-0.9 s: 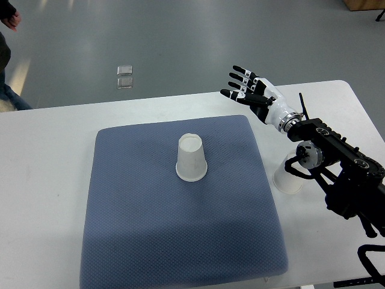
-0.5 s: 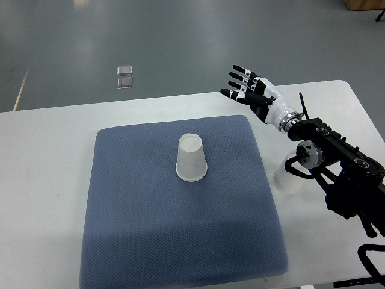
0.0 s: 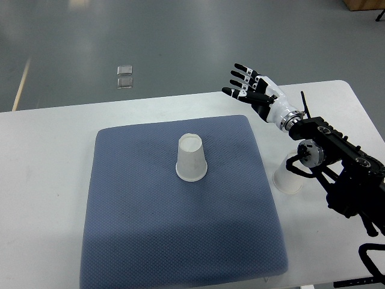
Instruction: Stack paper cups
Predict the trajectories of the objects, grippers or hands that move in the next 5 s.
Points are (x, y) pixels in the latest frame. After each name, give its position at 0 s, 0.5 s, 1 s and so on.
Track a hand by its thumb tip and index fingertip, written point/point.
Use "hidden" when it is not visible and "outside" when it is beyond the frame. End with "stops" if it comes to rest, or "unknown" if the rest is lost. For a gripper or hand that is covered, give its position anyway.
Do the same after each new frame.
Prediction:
white paper cup: (291, 172) (291, 172) (291, 172) (291, 172) (291, 172) (291, 172) (291, 172) (291, 169) (272, 107) (203, 108) (197, 122)
right robot hand: (223, 90)/(235, 65) (221, 87)/(233, 61) (245, 107)/(240, 70) (278, 137)/(257, 98) (298, 162)/(269, 127) (304, 174)/(273, 141) (302, 174)/(278, 150) (298, 167)/(282, 152) (282, 105)/(263, 87) (214, 107)/(191, 90) (205, 120)/(182, 106)

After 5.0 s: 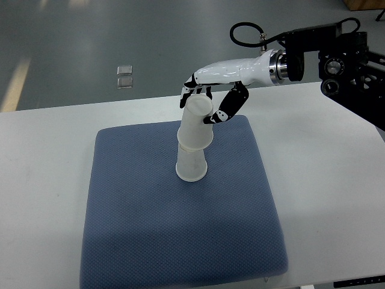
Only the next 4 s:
white paper cup: (196, 123) (198, 131) (194, 129) (188, 137) (189, 145) (189, 151) (189, 155) stops
right robot hand: (204, 121)/(181, 107) (206, 128)/(183, 115) (201, 127)/(179, 114) (195, 134)/(172, 122) (197, 143)/(172, 127) (202, 150)/(166, 123) (203, 131)/(169, 91) (225, 90)/(217, 52) (253, 81)/(267, 58)

